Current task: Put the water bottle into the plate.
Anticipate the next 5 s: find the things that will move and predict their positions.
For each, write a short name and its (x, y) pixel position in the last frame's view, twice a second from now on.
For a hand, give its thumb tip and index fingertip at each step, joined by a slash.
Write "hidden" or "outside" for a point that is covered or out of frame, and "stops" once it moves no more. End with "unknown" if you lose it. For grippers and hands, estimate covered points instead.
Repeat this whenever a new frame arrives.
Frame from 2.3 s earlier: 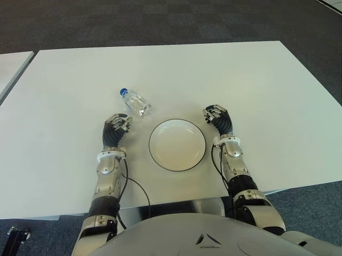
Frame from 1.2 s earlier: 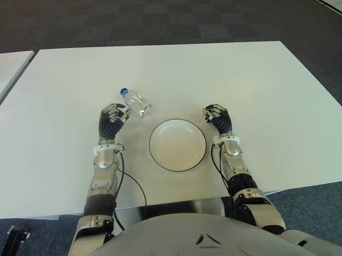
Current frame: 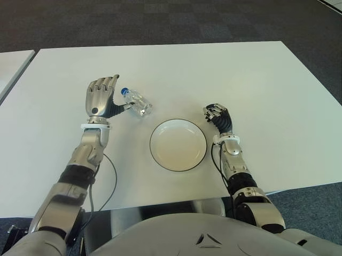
left robot hand: (134, 103)/(118, 75) (137, 103)/(124, 75) (133, 110)/(123, 84) (137, 109)/(129, 85) (137, 110)/(131, 86) (137, 110)/(133, 87) (135, 111)/(133, 89) (131, 113)/(129, 91) (132, 113)/(125, 92) stops

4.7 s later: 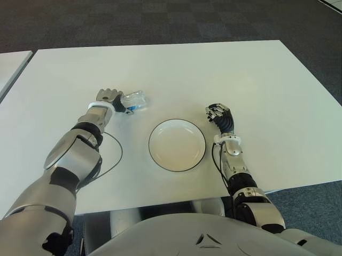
clear water bottle with blue cap: (130, 101) (130, 101) (137, 90) (152, 79) (164, 86) (174, 113) (180, 147) (182, 151) stops
left robot hand: (133, 113)/(122, 93) (134, 113)/(122, 93) (142, 101)/(128, 83) (155, 93)/(146, 70) (164, 100)/(163, 73) (169, 125)/(177, 98) (170, 154)/(183, 131) (172, 157)/(185, 135) (172, 157)/(190, 137) (171, 157)/(194, 139) (171, 158)/(197, 140)

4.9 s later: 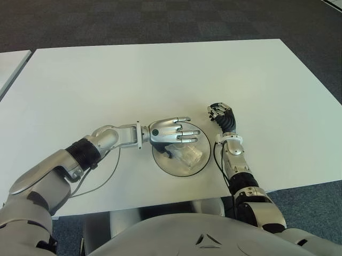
clear water bottle with blue cap: (183, 151) (185, 150) (187, 146) stops
left robot hand: (171, 157)/(197, 140) (171, 159)/(197, 139) (177, 142)/(203, 119) (186, 115)/(206, 80) (183, 97)/(191, 59) (171, 89)/(165, 54) (160, 80)/(139, 50) (148, 102)/(126, 81) (144, 110)/(125, 91) (139, 117)/(125, 101) (140, 122)/(132, 113)

